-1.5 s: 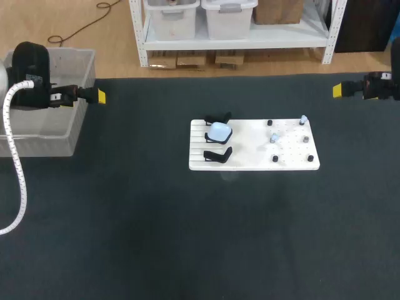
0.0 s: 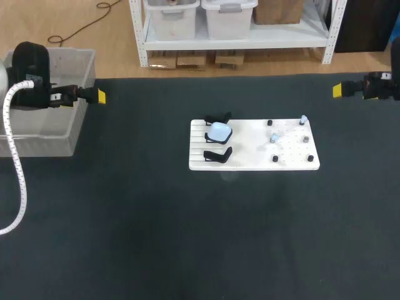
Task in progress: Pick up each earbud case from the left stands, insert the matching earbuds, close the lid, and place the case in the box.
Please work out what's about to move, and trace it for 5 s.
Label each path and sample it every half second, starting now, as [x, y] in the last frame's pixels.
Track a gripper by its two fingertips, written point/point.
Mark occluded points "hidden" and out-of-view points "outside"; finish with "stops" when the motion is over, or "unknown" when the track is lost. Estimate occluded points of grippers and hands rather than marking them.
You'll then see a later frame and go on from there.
robot's left gripper: [73, 102]/[102, 99] [81, 88]/[110, 90] [97, 66]/[118, 85] [120, 52]/[127, 82] [139, 66]/[140, 96] [159, 86]/[155, 114] [174, 97]/[168, 122] [188, 106]/[183, 129] [197, 112]/[192, 136] [203, 115]/[199, 138] [205, 119]/[203, 136]

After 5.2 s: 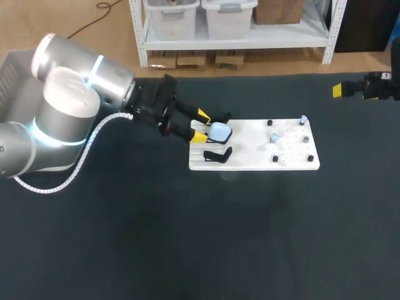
light blue earbud case: [219, 132] [219, 132] [219, 132] [220, 132] [220, 132] [220, 131] [217, 125] [213, 116] [209, 107] [208, 104] [209, 104]
robot's left gripper: [208, 121]/[205, 138] [212, 126]/[210, 140] [215, 126]/[213, 140] [216, 126]/[215, 138] [218, 127]/[217, 138] [217, 129]/[216, 138] [215, 128]/[215, 134] [211, 109]/[210, 116] [206, 105]/[205, 111] stops
robot's right gripper: [335, 94]/[363, 96] [335, 94]/[363, 96] [335, 94]/[363, 96] [335, 94]/[363, 96] [335, 94]/[363, 96] [335, 94]/[363, 96] [335, 94]/[364, 96] [335, 94]/[363, 96] [335, 94]/[363, 96] [335, 94]/[363, 96] [326, 94]/[354, 94]

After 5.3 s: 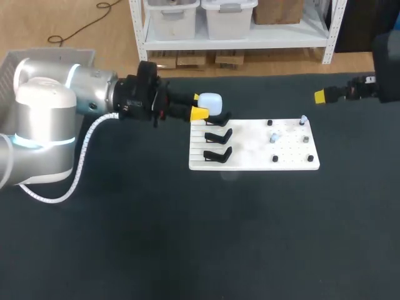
robot's right gripper: [318, 99]/[345, 96] [290, 107]/[319, 99] [258, 113]/[289, 101] [246, 122]/[279, 109] [234, 125]/[268, 113] [220, 120]/[253, 108] [214, 118]/[246, 107] [214, 115]/[247, 106] [214, 114]/[246, 105] [213, 113]/[246, 104] [215, 99]/[249, 91]

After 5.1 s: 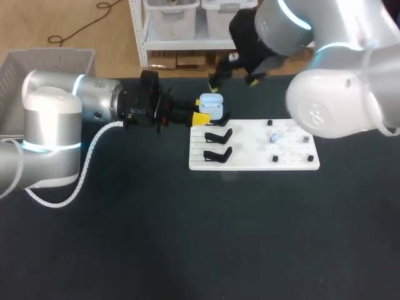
robot's right gripper: [214, 89]/[248, 82] [251, 90]/[283, 74] [287, 106]/[317, 85] [304, 122]/[330, 99] [303, 124]/[326, 106] [299, 126]/[317, 113] [301, 121]/[313, 113] [302, 122]/[313, 114] [302, 123]/[311, 116] [303, 123]/[311, 118] [304, 123]/[309, 119]

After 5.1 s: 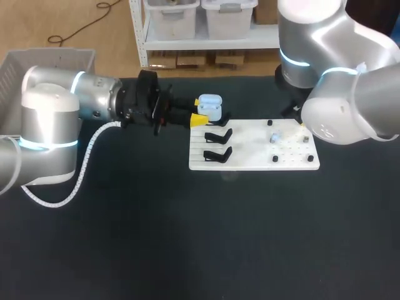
light blue earbud case: [210, 107] [210, 107] [210, 107] [210, 107] [210, 107] [211, 108] [216, 111] stops
light blue earbud: hidden hidden hidden [275, 106] [268, 105] [246, 99] [244, 99] [240, 98] [231, 102] [225, 105] [221, 105]
robot's left gripper: [209, 111]/[208, 118] [209, 111]/[208, 118] [209, 111]/[208, 118] [209, 111]/[208, 118] [209, 111]/[208, 118] [210, 111]/[208, 119] [215, 113]/[214, 121] stops
robot's right gripper: [305, 122]/[310, 119] [309, 108]/[315, 104] [291, 113]/[299, 109] [273, 109]/[280, 107] [263, 112]/[271, 110] [242, 101]/[251, 101] [243, 101]/[251, 101] [238, 98]/[246, 98] [229, 106]/[236, 108] [225, 105]/[232, 106] [219, 105]/[226, 107]

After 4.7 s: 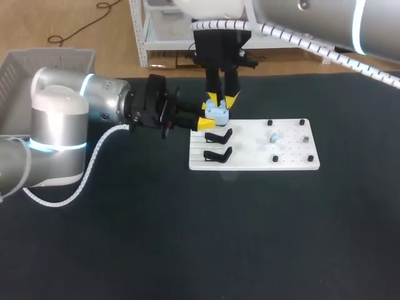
robot's right gripper: [222, 106]/[229, 108] [218, 105]/[225, 107] [217, 104]/[224, 106] [218, 106]/[225, 107] [219, 106]/[225, 107] [219, 108]/[226, 109] [216, 110]/[225, 112] [211, 101]/[236, 107] [231, 90]/[258, 91] [256, 89]/[282, 89] [267, 95]/[291, 102]

